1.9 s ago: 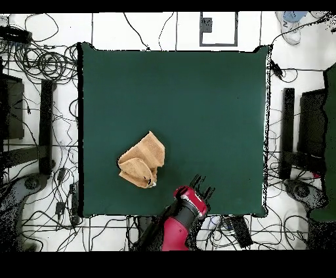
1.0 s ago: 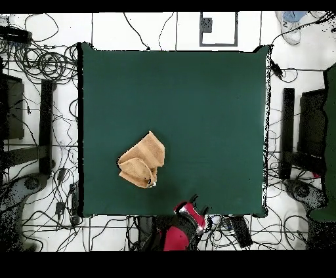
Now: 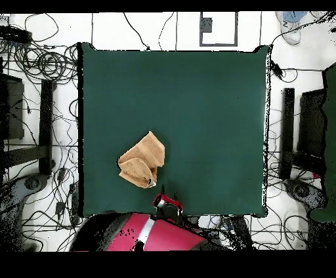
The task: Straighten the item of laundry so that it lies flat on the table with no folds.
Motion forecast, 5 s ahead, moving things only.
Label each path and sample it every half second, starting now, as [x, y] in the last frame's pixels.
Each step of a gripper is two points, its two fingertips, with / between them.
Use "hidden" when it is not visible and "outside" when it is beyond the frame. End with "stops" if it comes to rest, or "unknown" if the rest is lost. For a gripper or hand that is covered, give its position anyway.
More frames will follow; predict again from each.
tan towel: [142, 161] [142, 159] [140, 158] [140, 157] [137, 155] stops
red robot gripper with black fingers: [163, 185]/[176, 192] [154, 184]/[165, 189] [151, 180]/[160, 185] [151, 176]/[157, 180] [148, 171]/[152, 175] [139, 170]/[144, 174] [130, 170]/[138, 172] [133, 168]/[144, 171] [136, 159]/[148, 163] [146, 147]/[161, 151] [157, 145]/[172, 146]

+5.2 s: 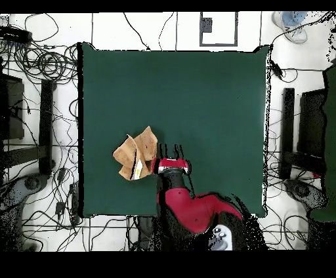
tan towel: [135, 154] [135, 154] [135, 154] [134, 155] [129, 157] [125, 158] [129, 156] [143, 152] [161, 144] [181, 136] [188, 133]
red robot gripper with black fingers: [162, 144]/[176, 144] [159, 147]/[172, 147] [149, 140]/[161, 141] [142, 144]/[151, 145] [131, 149]/[136, 149] [127, 152]/[130, 152] [130, 151]/[133, 151] [147, 147]/[151, 147] [174, 141]/[178, 142] [185, 135]/[189, 136] [192, 131]/[198, 132]

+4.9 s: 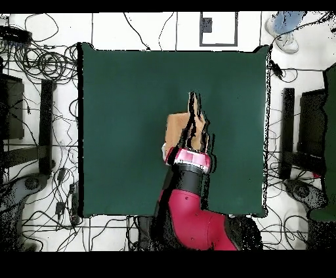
red robot gripper with black fingers: [191, 131]/[195, 132] [194, 132]/[211, 135] [192, 133]/[209, 135] [192, 135]/[206, 137] [173, 134]/[185, 137] [149, 138]/[159, 140] [137, 140]/[145, 143] [130, 150]/[143, 152] [133, 141]/[148, 143] [158, 133]/[174, 134] [179, 139]/[194, 137]

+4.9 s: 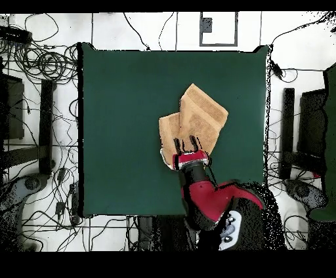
tan towel: [193, 130] [193, 130] [193, 130] [193, 130] [193, 131] [193, 135] [193, 137] [193, 137] [192, 138] [190, 141] [190, 141]
red robot gripper with black fingers: [176, 138]/[192, 136] [191, 142]/[206, 140] [183, 147]/[197, 144] [179, 152]/[192, 149] [178, 162]/[191, 158] [178, 176]/[190, 173] [178, 179]/[189, 176] [178, 179]/[188, 176] [175, 179]/[185, 176] [170, 178]/[181, 174] [167, 174]/[177, 170]

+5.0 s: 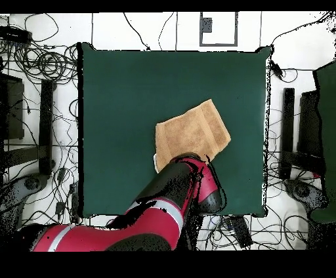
red robot gripper with black fingers: [167, 174]/[177, 170] [159, 162]/[172, 159] [174, 142]/[189, 141] [185, 139]/[199, 136] [191, 158]/[203, 151] [202, 170]/[213, 162] [205, 174]/[215, 165] [202, 172]/[212, 164] [201, 156]/[212, 153] [203, 145]/[215, 144] [196, 149]/[209, 146]

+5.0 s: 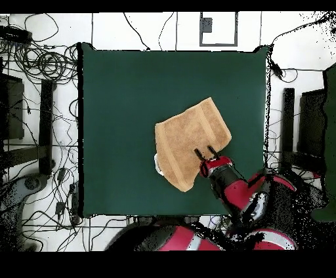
red robot gripper with black fingers: [196, 149]/[209, 146] [191, 167]/[202, 163] [189, 177]/[199, 173] [190, 180]/[199, 175] [192, 180]/[200, 175] [194, 179]/[201, 175] [200, 168]/[208, 164] [213, 149]/[224, 147] [219, 142]/[231, 141] [213, 148]/[226, 144] [201, 162]/[212, 156]

